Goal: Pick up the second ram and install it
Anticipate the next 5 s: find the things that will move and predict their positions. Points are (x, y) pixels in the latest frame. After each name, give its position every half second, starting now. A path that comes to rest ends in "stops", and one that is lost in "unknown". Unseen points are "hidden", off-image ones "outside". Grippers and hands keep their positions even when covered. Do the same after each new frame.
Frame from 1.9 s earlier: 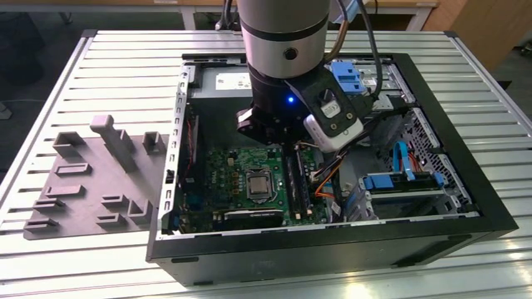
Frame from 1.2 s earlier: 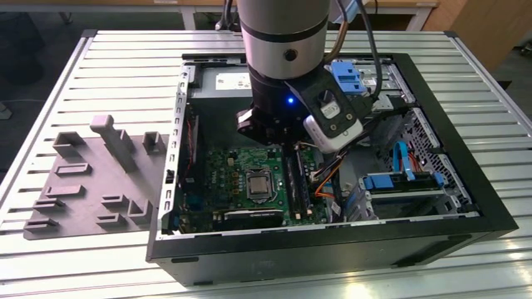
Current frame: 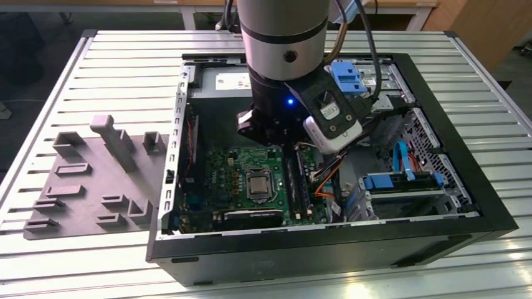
RAM stick: (288, 158) (288, 158) (288, 160) (288, 163) (288, 164) (288, 165) (288, 166) stops

